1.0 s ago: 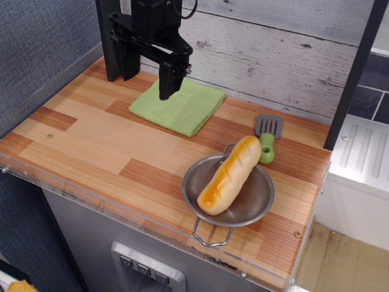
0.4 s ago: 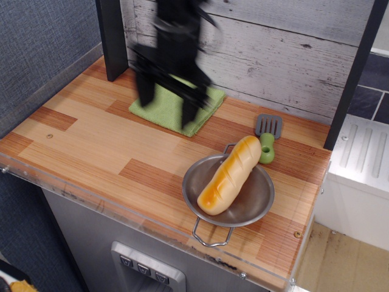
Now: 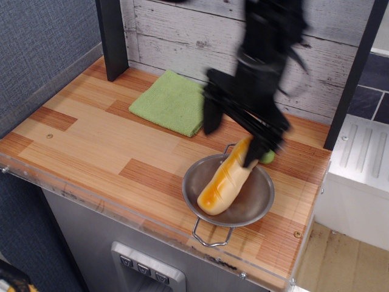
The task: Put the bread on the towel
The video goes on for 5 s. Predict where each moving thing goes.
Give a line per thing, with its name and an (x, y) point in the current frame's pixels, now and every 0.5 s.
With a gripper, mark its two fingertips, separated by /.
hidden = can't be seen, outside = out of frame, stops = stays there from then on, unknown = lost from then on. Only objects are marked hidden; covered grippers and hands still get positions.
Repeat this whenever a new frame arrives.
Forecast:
toy bread loaf: (230, 175) (230, 175) (230, 175) (230, 176) (230, 161) (225, 123) (199, 80) (198, 87) (181, 89) (179, 90) (176, 91)
black robot gripper: (208, 133)/(248, 166) (212, 157)/(252, 190) (196, 167)/(236, 198) (193, 182)/(232, 212) (197, 181)/(232, 208) (191, 146)/(223, 167) (170, 103)/(201, 117) (170, 108)/(198, 122) (154, 106)/(182, 119) (148, 99)/(181, 114) (142, 92)/(180, 110)

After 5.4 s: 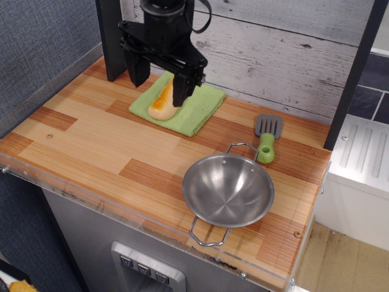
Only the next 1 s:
black robot gripper: (138, 86)/(179, 106) (137, 103)/(176, 123) (140, 117)/(179, 135)

